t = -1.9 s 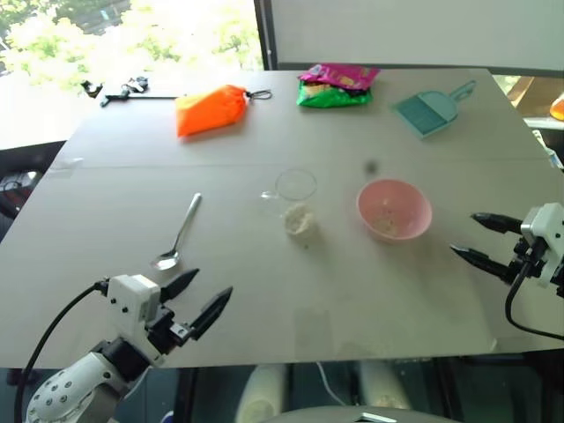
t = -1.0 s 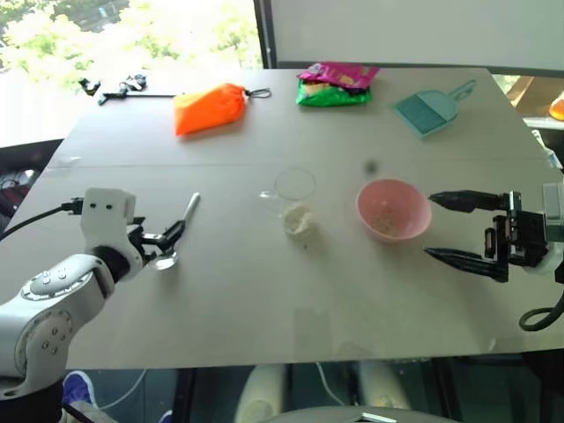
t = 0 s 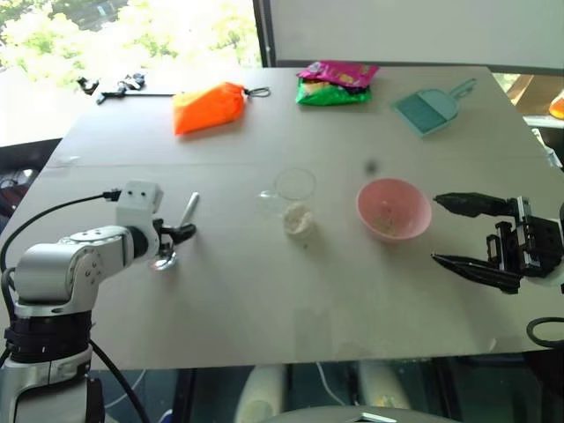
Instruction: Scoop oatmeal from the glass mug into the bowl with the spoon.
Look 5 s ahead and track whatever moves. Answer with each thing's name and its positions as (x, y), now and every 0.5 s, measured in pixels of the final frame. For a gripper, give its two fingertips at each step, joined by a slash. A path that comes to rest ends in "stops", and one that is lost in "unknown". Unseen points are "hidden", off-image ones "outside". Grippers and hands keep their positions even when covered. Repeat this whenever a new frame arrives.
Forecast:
metal spoon: (179, 235) (175, 233) (187, 188) (251, 118) (293, 77) (295, 86) (351, 59) (373, 69) (388, 73) (391, 77) (374, 90)
glass mug with oatmeal: (295, 203) (295, 203) (293, 203) (286, 202) (281, 202) (279, 200) (271, 202) (285, 199) (287, 199) (284, 208) (289, 193)
left gripper: (164, 225)/(196, 227) (171, 222)/(184, 223) (188, 176)/(195, 177) (253, 108)/(259, 111) (294, 68)/(300, 74) (295, 78)/(300, 85) (188, 120)/(219, 129) (215, 191)/(242, 198) (237, 194)/(262, 200) (252, 195)/(262, 199) (260, 176)/(266, 180)
right gripper: (431, 256)/(433, 198) (429, 234)/(441, 186) (402, 177)/(419, 144) (336, 105)/(341, 86) (302, 60)/(299, 50) (306, 67)/(303, 58) (375, 41)/(373, 32) (396, 52)/(394, 43) (411, 57)/(410, 48) (413, 62)/(412, 54) (391, 74)/(390, 67)

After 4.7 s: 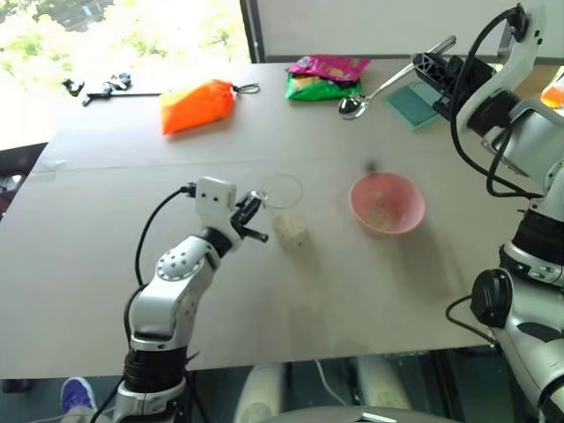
metal spoon: (391, 79) (363, 96) (334, 113) (313, 125) (321, 116) (339, 104) (348, 101) (362, 101) (385, 105) (409, 110) (433, 107)
glass mug with oatmeal: (284, 210) (293, 182) (302, 154) (309, 134) (313, 131) (322, 131) (323, 135) (330, 141) (344, 148) (353, 153) (355, 155)
left gripper: (255, 196)/(261, 199) (264, 163)/(270, 167) (273, 131)/(279, 134) (281, 107)/(286, 110) (283, 103)/(288, 107) (288, 108)/(293, 112) (290, 112)/(295, 116) (298, 118)/(303, 121) (313, 124)/(319, 127) (326, 128)/(331, 132) (327, 131)/(332, 134)
right gripper: (413, 64)/(412, 56) (376, 80)/(376, 73) (339, 97)/(341, 91) (312, 107)/(316, 102) (327, 99)/(327, 92) (353, 81)/(353, 73) (366, 78)/(366, 70) (384, 78)/(384, 70) (409, 83)/(409, 75) (436, 89)/(435, 80) (461, 88)/(460, 79)

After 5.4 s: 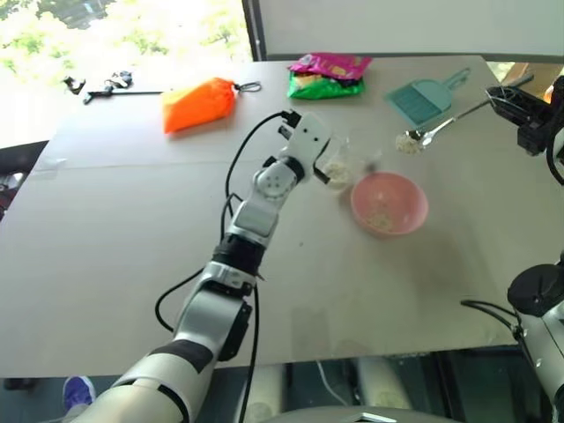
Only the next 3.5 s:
metal spoon: (458, 117) (436, 148) (414, 158) (389, 133) (362, 123) (318, 136) (275, 150) (250, 158)
glass mug with oatmeal: (352, 158) (350, 156) (347, 153) (347, 145) (347, 138) (308, 150) (269, 161) (248, 167)
left gripper: (324, 133)/(330, 137) (322, 130)/(327, 134) (318, 128)/(323, 131) (317, 122)/(322, 125) (315, 116)/(320, 120) (270, 135)/(285, 137) (224, 153)/(250, 154) (189, 165)/(231, 164)
right gripper: (488, 100)/(486, 91) (451, 129)/(453, 121) (419, 139)/(423, 132) (401, 113)/(403, 105) (378, 102)/(376, 92) (399, 144)/(413, 129) (420, 185)/(449, 166) (433, 211)/(470, 189)

